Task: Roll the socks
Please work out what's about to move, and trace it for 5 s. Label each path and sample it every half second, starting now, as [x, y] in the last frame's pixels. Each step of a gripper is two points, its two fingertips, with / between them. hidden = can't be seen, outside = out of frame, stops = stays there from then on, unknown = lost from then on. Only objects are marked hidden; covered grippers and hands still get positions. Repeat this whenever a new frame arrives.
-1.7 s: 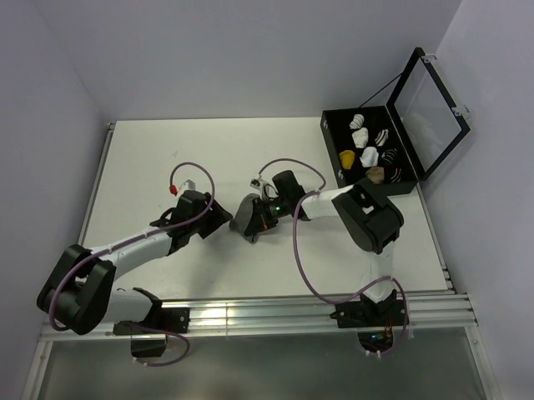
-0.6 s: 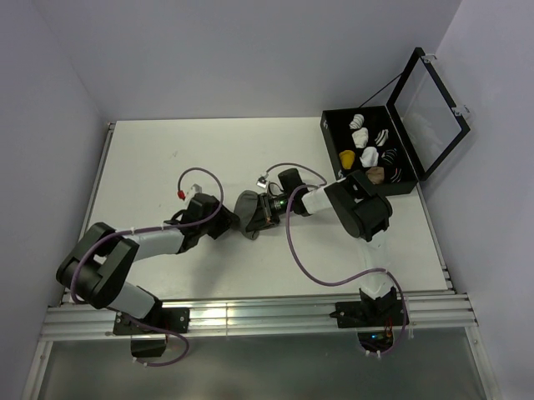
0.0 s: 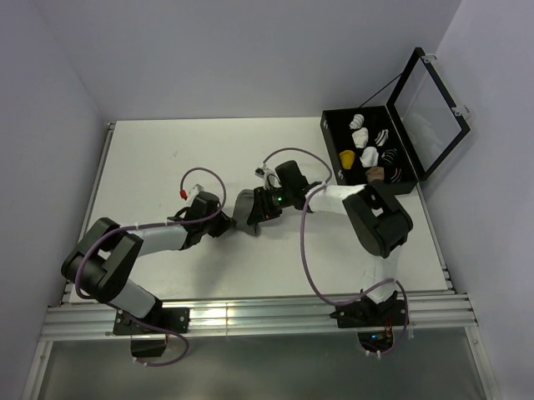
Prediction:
grey sock: [247, 212] [247, 214] [248, 216] [248, 217] [248, 217] [243, 222] [241, 224] [242, 224] [243, 224] stops
robot's left gripper: [232, 224]/[233, 222] [228, 223]/[230, 222] [226, 225]/[228, 225] [226, 226]/[228, 226] [225, 226]/[227, 225] [207, 224]/[225, 215] [211, 237]/[226, 225] [220, 235]/[227, 229] [225, 230]/[226, 229] [228, 227]/[230, 226] [229, 229]/[230, 228]
robot's right gripper: [247, 223]/[251, 222] [244, 241]/[253, 231] [236, 241]/[243, 228] [234, 244]/[240, 232] [235, 238]/[238, 234] [236, 236]/[236, 236] [238, 240]/[238, 240] [239, 239]/[239, 239] [242, 236]/[247, 234] [240, 242]/[247, 231] [237, 243]/[245, 232]

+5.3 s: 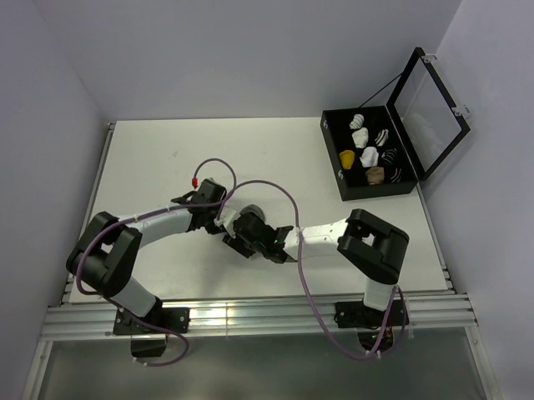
grey sock: [248, 223] [243, 226] [241, 228] [242, 229] [244, 229] [244, 230] [244, 230] [244, 231] hidden hidden [233, 230]
robot's left gripper: [229, 229]/[231, 228] [222, 228]/[230, 224] [210, 232]/[224, 221] [220, 234]/[232, 224] [225, 236]/[233, 229] [227, 233]/[230, 231] [231, 230]/[233, 228] [230, 231]/[233, 229] [229, 230]/[232, 229] [211, 227]/[227, 217] [208, 237]/[222, 226]
robot's right gripper: [238, 245]/[245, 233] [239, 240]/[239, 240] [239, 241]/[239, 241] [241, 243]/[242, 243] [243, 242]/[243, 242] [241, 236]/[247, 234] [244, 235]/[251, 228] [242, 243]/[249, 233] [240, 242]/[246, 234] [238, 240]/[238, 240] [236, 241]/[236, 241]

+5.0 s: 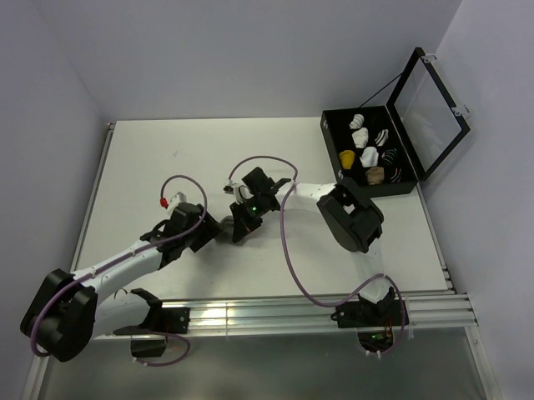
robot's left gripper: [209, 238]/[222, 227] [211, 242]/[223, 230] [223, 233]/[223, 233] [228, 229]/[229, 228] [229, 230]/[229, 230] [225, 229]/[229, 228] [208, 231]/[224, 221] [213, 235]/[227, 224] [221, 234]/[226, 229] [226, 228]/[226, 228] [230, 228]/[230, 228]
robot's right gripper: [235, 241]/[235, 241] [235, 242]/[235, 242] [239, 241]/[241, 240] [240, 242]/[247, 233] [236, 244]/[243, 233] [239, 238]/[239, 238] [238, 236]/[238, 236] [239, 236]/[239, 236] [239, 238]/[239, 238] [243, 237]/[251, 230] [238, 248]/[245, 236]

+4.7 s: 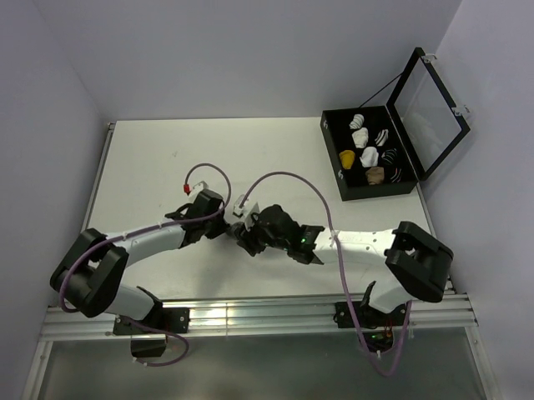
robot's left gripper: [228, 227]/[228, 227] [231, 228]/[231, 228] [231, 225]/[231, 225] [206, 226]/[223, 214] [215, 232]/[228, 218] [220, 233]/[231, 220] [231, 227]/[232, 225] stops
robot's right gripper: [238, 242]/[246, 231] [237, 249]/[243, 237] [243, 241]/[245, 237] [239, 235]/[239, 235] [241, 235]/[241, 235] [241, 236]/[241, 236] [240, 238]/[240, 238] [248, 233]/[255, 227] [239, 244]/[251, 228] [237, 245]/[249, 229] [239, 241]/[244, 234]

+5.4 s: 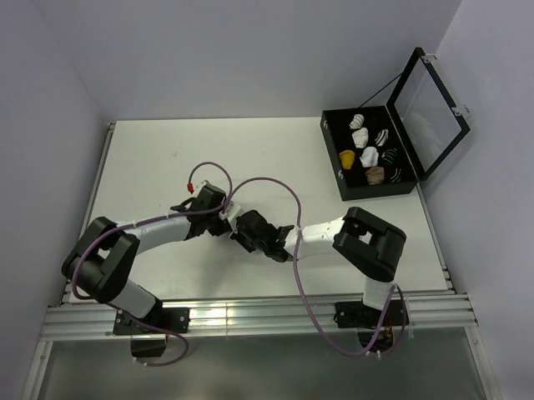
grey sock: hidden [257, 215] hidden hidden [352, 178] stops
robot's left gripper: [231, 227]/[234, 225] [181, 197]/[197, 182] [132, 189]/[152, 172] [124, 199]/[146, 182] stops
robot's right gripper: [241, 236]/[242, 235] [260, 222]/[262, 220] [318, 174]/[321, 175] [352, 172]/[355, 173] [351, 178]/[354, 180] stops

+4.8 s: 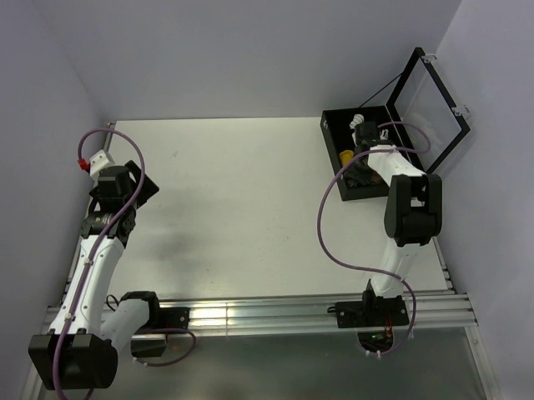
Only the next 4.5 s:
robot's right gripper: [351, 181]/[356, 183] [352, 183]/[353, 183] [351, 185]/[353, 186] [350, 185]/[353, 187] [349, 182]/[358, 185] [349, 181]/[356, 184] [350, 185]/[353, 186] [350, 173]/[360, 177] [356, 166]/[363, 169] [353, 177]/[360, 180]

